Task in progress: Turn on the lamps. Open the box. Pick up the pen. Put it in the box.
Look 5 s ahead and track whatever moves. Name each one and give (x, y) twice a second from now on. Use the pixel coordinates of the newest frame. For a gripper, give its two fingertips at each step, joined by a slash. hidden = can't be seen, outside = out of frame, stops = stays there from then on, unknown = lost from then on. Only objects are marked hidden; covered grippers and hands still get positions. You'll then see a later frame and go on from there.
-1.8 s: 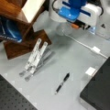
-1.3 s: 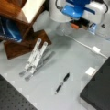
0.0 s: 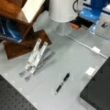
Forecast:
gripper: (89, 20)/(104, 26) (93, 26)/(107, 31) (93, 29)/(107, 34) (95, 30)/(104, 34) (98, 33)/(98, 33) (97, 38)/(97, 38) (96, 40)/(96, 40) (95, 44)/(95, 44) (94, 46)/(94, 46) (96, 47)/(96, 47) (96, 48)/(96, 48)

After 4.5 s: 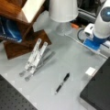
gripper: (96, 47)/(96, 47) (96, 48)/(96, 48) (93, 47)/(93, 47) (89, 48)/(89, 48) (89, 46)/(89, 46) (91, 41)/(91, 41) (93, 37)/(93, 37) (93, 32)/(96, 33) (88, 28)/(100, 33) (86, 27)/(99, 33) (84, 30)/(98, 37)

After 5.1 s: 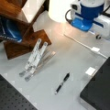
gripper: (83, 31)/(97, 38) (79, 36)/(92, 44) (74, 47)/(87, 52) (67, 60)/(78, 61) (71, 66)/(82, 65) (78, 68)/(89, 67) (84, 69)/(96, 68) (87, 72)/(99, 70) (87, 72)/(98, 70) (86, 75)/(97, 73) (89, 75)/(94, 75)

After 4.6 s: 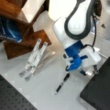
black box lid with white tab: (100, 89) (100, 89) (101, 89) (101, 88) (101, 87) (102, 86) (103, 86) (104, 87) (106, 88) (108, 90) hidden
gripper: (86, 75)/(97, 74) (90, 75)/(94, 75) (92, 75)/(94, 75) (93, 72)/(95, 72) (96, 69)/(97, 69) (100, 64)/(102, 64) (102, 63)/(104, 63) (105, 63)/(108, 63) outside outside outside

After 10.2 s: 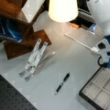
gripper: outside (108, 61)/outside (92, 51)/outside (80, 44)/(97, 48) (72, 43)/(89, 49) (66, 46)/(82, 52) (61, 50)/(77, 56) (58, 57)/(74, 61) (55, 64)/(72, 65) (55, 68)/(71, 69) (55, 72)/(71, 72)

